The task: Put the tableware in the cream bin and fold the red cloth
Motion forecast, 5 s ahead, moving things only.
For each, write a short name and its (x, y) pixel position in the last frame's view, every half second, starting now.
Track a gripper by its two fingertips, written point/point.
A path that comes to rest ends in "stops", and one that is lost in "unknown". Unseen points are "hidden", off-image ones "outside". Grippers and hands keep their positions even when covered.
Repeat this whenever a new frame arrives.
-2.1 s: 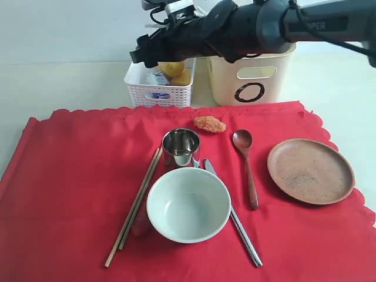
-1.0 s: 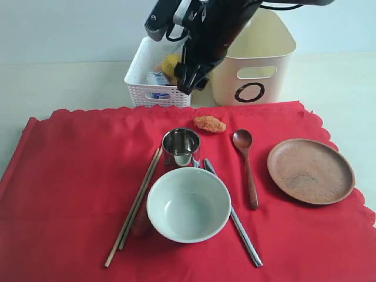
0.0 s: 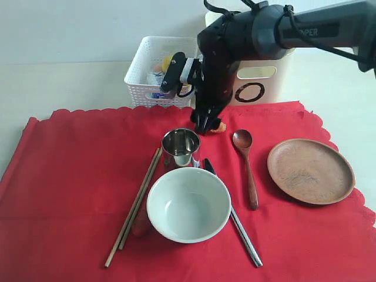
orange fried nugget: (210, 124) (210, 124) (210, 124) (203, 117) (188, 100) (173, 81) (157, 59) (152, 65) hidden hidden hidden
black robot gripper: (201, 133)/(214, 126) (201, 142)/(214, 131) (199, 143)/(213, 129) (190, 133)/(206, 122) (167, 109)/(188, 103) (148, 84)/(173, 84) (128, 55)/(154, 59) (125, 62)/(148, 67) (128, 75)/(147, 80) (135, 67)/(153, 72) (139, 85)/(159, 81)

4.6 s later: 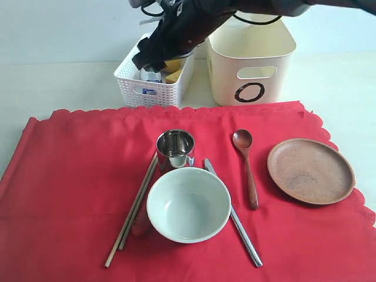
red sausage: (146, 214) (146, 214) (146, 214) (146, 214) (146, 214) (146, 214) hidden hidden (141, 193) (136, 186) (133, 194)
white bowl: (189, 205) (189, 205) (189, 205) (189, 205) (189, 205) (189, 205) (194, 207) (203, 210) stops
black robot gripper: (136, 64)/(155, 70) (139, 90)/(160, 84) (114, 139)/(133, 128) (112, 199)/(131, 186) (121, 242)/(138, 224) (133, 253)/(147, 228) (139, 254)/(152, 227) (139, 250)/(150, 219) (129, 238)/(141, 207) (124, 218)/(134, 191) (121, 196)/(129, 174)

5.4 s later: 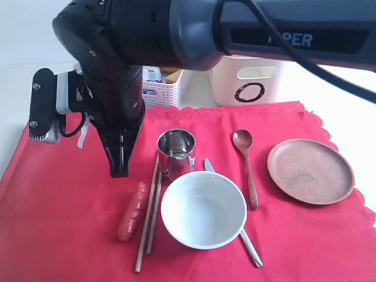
red sausage: (132, 211) (139, 212) (139, 208) (139, 200) (140, 193) (148, 123) (156, 67) (163, 69) (168, 72) stops
wooden chopstick: (148, 212) (150, 212) (153, 211) (156, 210) (160, 208) stops
black robot gripper: (119, 176)/(125, 157) (81, 180)/(123, 156) (81, 192)/(128, 172) (79, 201)/(127, 185) (76, 210)/(126, 198) (96, 127)/(138, 124) (114, 61)/(148, 64) (125, 59)/(154, 61) (136, 61)/(163, 62) (173, 24)/(212, 13) (190, 26)/(234, 14)

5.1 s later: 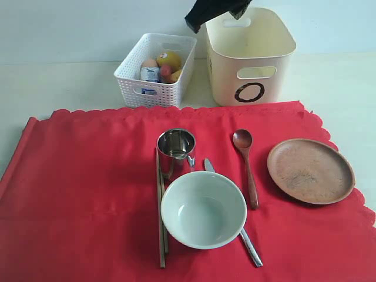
steel cup: (176, 154) (176, 154) (176, 154) (176, 154) (176, 154) (176, 154) (173, 158) (176, 151) (194, 118) (206, 84) (216, 44)
black robot gripper: (193, 28)/(237, 16) (157, 59)/(192, 63) (149, 84)/(178, 95) (150, 105)/(176, 118) (152, 120)/(177, 134) (154, 135)/(178, 150) (154, 135)/(185, 148) (157, 127)/(188, 141) (180, 89)/(208, 108) (207, 48)/(223, 77) (230, 21)/(231, 43)

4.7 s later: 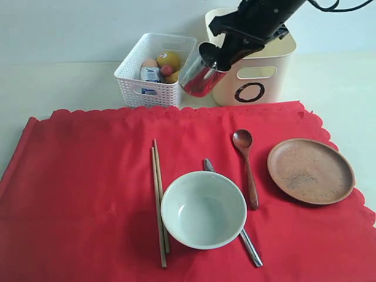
steel cup: (204, 70) (224, 26) (241, 23) (249, 45) (253, 62) stops
black robot gripper: (214, 31)/(222, 65) (241, 14)/(236, 29) (249, 10)/(253, 25) (256, 21)/(270, 28) (259, 31)/(281, 32) (264, 22)/(287, 23) (271, 29)/(295, 29) (260, 68)/(285, 72) (237, 121)/(262, 128) (214, 173)/(239, 184) (217, 194)/(238, 203)

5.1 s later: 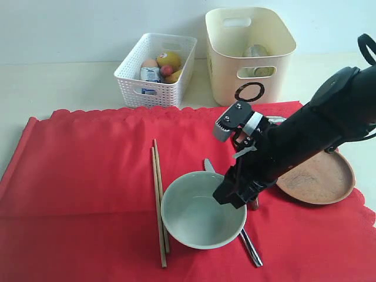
steel cup: (256, 62) (256, 62) (256, 62) (256, 62) (256, 62) (256, 62) (256, 62) (256, 62) (252, 57) (248, 55) (248, 55)
white bowl: (203, 210) (206, 210) (209, 212) (205, 209) (208, 162) (218, 90) (228, 17) (240, 24) (247, 53) (249, 70) (249, 70)
black robot gripper: (217, 199)/(238, 206) (219, 193)/(237, 206) (219, 190)/(235, 205) (214, 184)/(231, 198) (215, 141)/(229, 152) (221, 75)/(230, 84) (227, 9)/(230, 16) (231, 17)/(234, 24) (232, 20)/(235, 27) (233, 14)/(235, 22) (244, 6)/(246, 13)

